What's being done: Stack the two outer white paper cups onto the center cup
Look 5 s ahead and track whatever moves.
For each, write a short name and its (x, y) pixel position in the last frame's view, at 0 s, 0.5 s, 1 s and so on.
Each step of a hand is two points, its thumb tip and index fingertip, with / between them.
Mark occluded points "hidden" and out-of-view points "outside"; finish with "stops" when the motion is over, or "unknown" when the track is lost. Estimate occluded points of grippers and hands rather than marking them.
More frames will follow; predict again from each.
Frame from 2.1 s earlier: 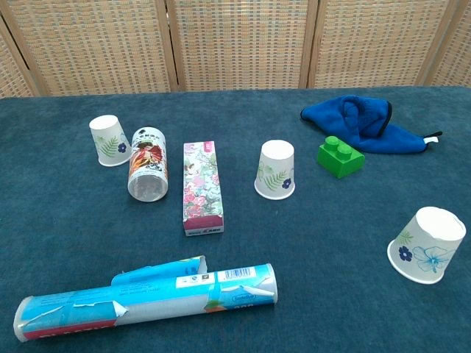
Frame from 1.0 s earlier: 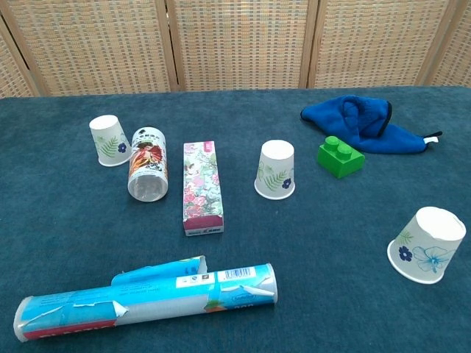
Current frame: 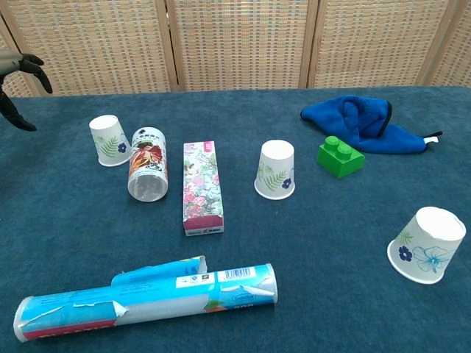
white paper cup: (110, 140) (110, 140) (110, 139) (113, 124) (137, 97) (195, 84) (254, 106) (272, 124) (278, 136) (277, 166) (277, 167)
left robot hand: (34, 129)/(50, 91) (73, 136)/(88, 102) (93, 137)/(105, 108) (101, 124)/(109, 98) (124, 96)/(132, 68) (182, 83)/(192, 52) (241, 103)/(256, 73) (259, 122)/(275, 93) (266, 133)/(283, 103) (244, 121)/(270, 72) (99, 90)/(121, 27)

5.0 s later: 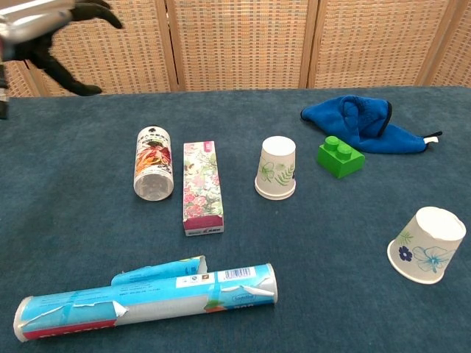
white paper cup: (426, 245) (426, 245) (426, 245) (426, 245) (427, 248) (428, 251) (426, 248) (395, 190) (335, 133) (291, 136) (277, 133)
right robot hand: outside outside outside (467, 240)/(426, 184) (460, 256)/(419, 203) (456, 260)/(426, 215) (450, 260)/(422, 216) (418, 200)/(394, 158) (355, 140)/(335, 99) (307, 142)/(289, 103) (291, 140)/(274, 102)

